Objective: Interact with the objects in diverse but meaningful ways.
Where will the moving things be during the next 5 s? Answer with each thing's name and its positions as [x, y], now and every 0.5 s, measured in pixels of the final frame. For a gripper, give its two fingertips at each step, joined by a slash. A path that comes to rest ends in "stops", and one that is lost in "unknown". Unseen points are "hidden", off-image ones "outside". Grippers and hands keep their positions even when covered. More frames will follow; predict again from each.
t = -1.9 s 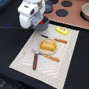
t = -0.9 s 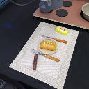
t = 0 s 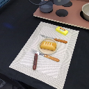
gray pot: [62, 0] [64, 0] [67, 0] [67, 1] [65, 1] [64, 3] [64, 4] [63, 5] [63, 6] [63, 7] [63, 8]
red toy tomato: hidden hidden hidden hidden hidden [60, 1] [60, 2] [60, 3] [60, 4] [60, 5] [59, 6]
gripper: outside outside [62, 0]/outside [61, 2]/outside [59, 1]/outside [58, 4]/[60, 2] [57, 5]/[60, 3] [57, 6]/[60, 5] [56, 7]/[59, 6] [56, 8]/[59, 6] [56, 8]/[58, 7]

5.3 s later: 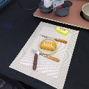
gripper: [55, 9]/[58, 8] [56, 8]/[59, 7] [59, 3]/[62, 1] outside outside outside [56, 4]/[59, 2] [53, 11]/[56, 9] [50, 15]/[53, 13] [47, 20]/[50, 18] [46, 25]/[48, 22]

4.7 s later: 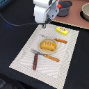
gripper: [47, 22]/[49, 20] [45, 26]/[47, 23] [41, 31]/[42, 28] [32, 40]/[35, 37] [26, 51]/[29, 47] [27, 55]/[31, 52] [31, 55]/[36, 54] [32, 58]/[36, 56] [32, 60]/[37, 59] [32, 61]/[36, 60] [31, 61]/[36, 60]

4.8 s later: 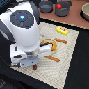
brown toy sausage: [34, 61] [37, 60] [39, 58] [43, 53] [52, 41] [59, 27] [62, 17] [61, 9] [55, 4] [49, 1] [48, 0]
gripper: [31, 61]/[36, 60] [31, 61]/[36, 60] [37, 59]/[42, 57] [40, 53]/[45, 50] [48, 41]/[52, 38] [56, 28]/[59, 25] [60, 17]/[63, 14] [61, 10]/[63, 7] [54, 4]/[55, 2] [48, 0]/outside outside

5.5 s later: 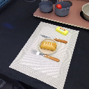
brown toy sausage: hidden hidden [46, 0] [46, 1] [46, 2] [46, 6] [46, 7] stops
gripper: outside outside outside [47, 1]/outside [46, 2]/outside [46, 3]/[47, 1] [47, 3]/[47, 1] outside outside outside [47, 2]/outside

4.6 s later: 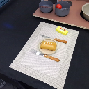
gripper: outside [47, 4]/[49, 2] [47, 12]/[49, 10] [49, 20]/[52, 18] [52, 27]/[54, 25] [50, 34]/[52, 32] [46, 41]/[48, 38] [46, 44]/[49, 41] [51, 46]/[53, 43] [52, 46]/[53, 43] [51, 47]/[51, 43]

